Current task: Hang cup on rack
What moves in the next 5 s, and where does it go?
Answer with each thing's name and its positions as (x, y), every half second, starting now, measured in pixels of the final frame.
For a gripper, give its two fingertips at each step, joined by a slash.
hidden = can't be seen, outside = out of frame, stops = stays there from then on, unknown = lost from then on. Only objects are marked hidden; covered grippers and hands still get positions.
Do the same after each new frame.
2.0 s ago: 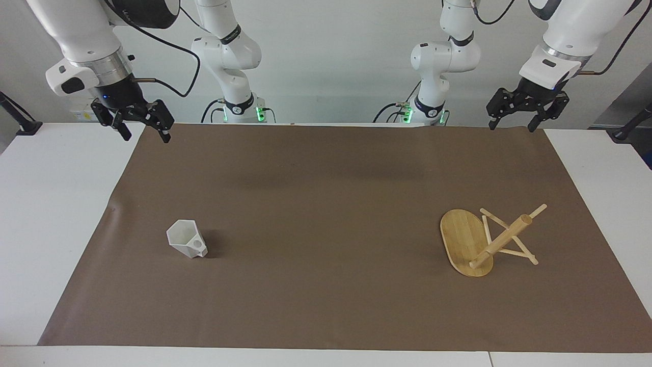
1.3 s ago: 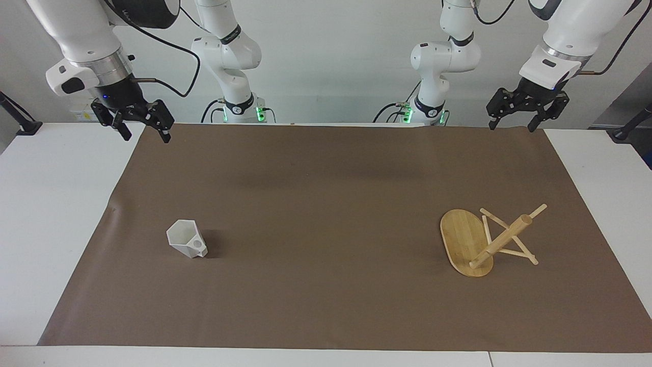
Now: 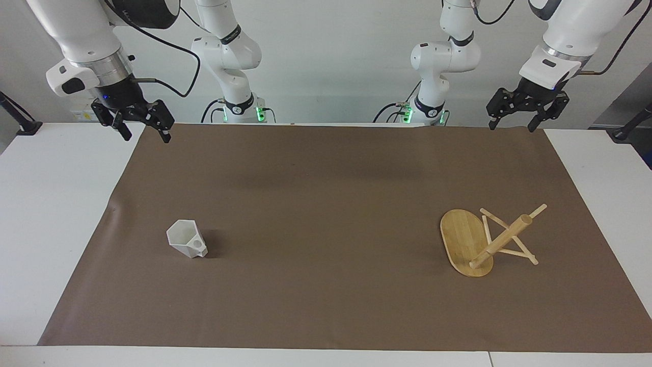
robot's right gripper: (130, 138)/(167, 140) (130, 138)/(167, 140) (131, 153)/(166, 156) (140, 175)/(169, 183) (146, 205)/(171, 216) (153, 211)/(176, 223) (162, 213)/(183, 225) (162, 217)/(180, 228) (166, 221)/(183, 232) (167, 222)/(183, 232) (172, 226)/(179, 231)

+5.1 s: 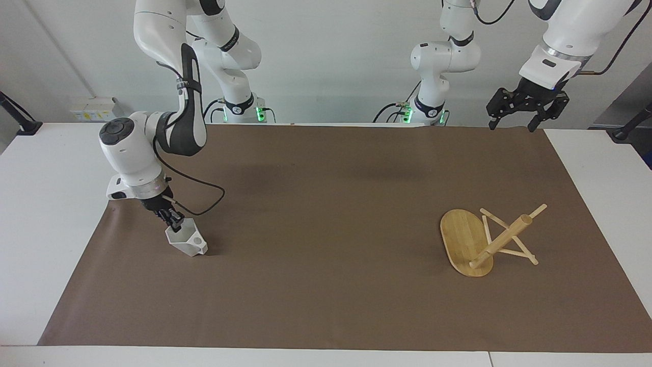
white hexagonal cup: (185, 238) (183, 237) (191, 232) (226, 225) (271, 215) (311, 198) (347, 174) (377, 153) (402, 139) (412, 136) (412, 136)
robot's left gripper: (494, 127)/(530, 128) (494, 127)/(530, 128) (494, 127)/(530, 128) (491, 124)/(526, 124) (490, 118)/(519, 107) (480, 129)/(495, 115) (463, 126)/(464, 109) (456, 135)/(444, 113) (438, 152)/(424, 128) (445, 157)/(428, 132) (451, 163)/(431, 137)
robot's right gripper: (173, 227)/(178, 230) (174, 229)/(175, 229) (178, 224)/(178, 225) (213, 219)/(214, 219) (254, 212)/(255, 212) (296, 195)/(297, 195) (331, 174)/(332, 174) (359, 156)/(360, 155) (388, 143)/(389, 142) stops

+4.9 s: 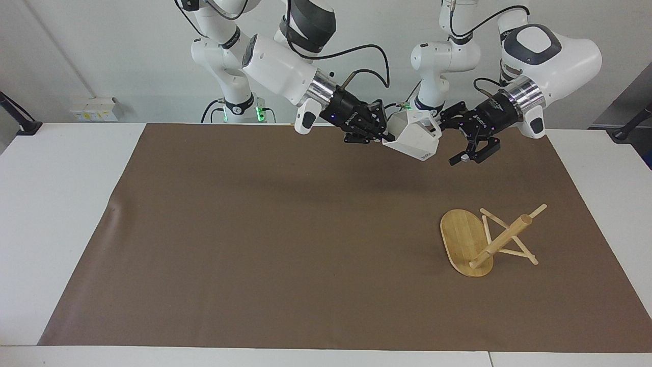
white hexagonal cup: (412, 136) (412, 136) (412, 136) (411, 136) (411, 137) (412, 143) (420, 157) (432, 177) (444, 196) (454, 209) (459, 215)
robot's left gripper: (451, 163)/(431, 137) (428, 162)/(412, 136) (423, 160)/(410, 139) (422, 160)/(410, 140) (421, 161)/(409, 141) (424, 166)/(413, 146) (433, 175)/(420, 154) (447, 187)/(428, 168) (461, 203)/(439, 187) (471, 214)/(447, 200) (475, 218)/(450, 205)
robot's right gripper: (392, 142)/(393, 141) (392, 142)/(393, 141) (392, 143)/(393, 142) (392, 143)/(393, 142) (381, 148)/(400, 133) (375, 149)/(401, 129) (363, 158)/(388, 139) (322, 182)/(350, 166) (272, 188)/(304, 177) (231, 182)/(266, 176) (192, 165)/(229, 164)

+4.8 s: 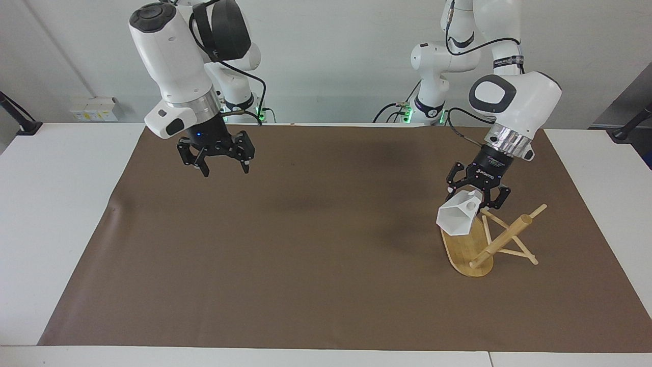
white hexagonal cup: (458, 213) (461, 217) (466, 219) (473, 222) (480, 225) (484, 229) (486, 239) stops
robot's left gripper: (474, 216)/(450, 203) (475, 219)/(451, 207) (479, 220)/(454, 208) (483, 222)/(459, 212) (488, 223)/(464, 214) (490, 224)/(466, 216) (512, 222)/(481, 211) (541, 211)/(506, 199) (561, 194)/(523, 177) (571, 182)/(536, 161) (567, 179)/(546, 158)
robot's right gripper: (208, 173)/(245, 170) (171, 162)/(207, 164) (145, 162)/(180, 165) (124, 162)/(159, 167) (125, 168)/(159, 173) (120, 163)/(156, 168) (119, 161)/(154, 166) (109, 161)/(145, 167) (106, 160)/(141, 167) (111, 153)/(147, 159) (113, 147)/(149, 153)

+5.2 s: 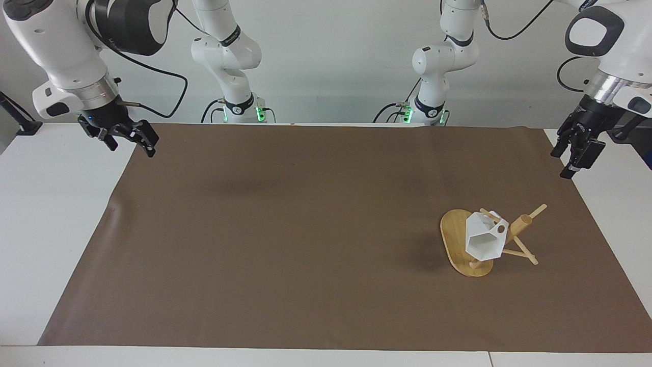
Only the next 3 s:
robot's left gripper: (567, 176)/(557, 156) (561, 165)/(576, 152) (526, 147)/(557, 141) (504, 138)/(540, 137) (499, 136)/(535, 135) (506, 135)/(542, 134) (507, 135)/(543, 134)

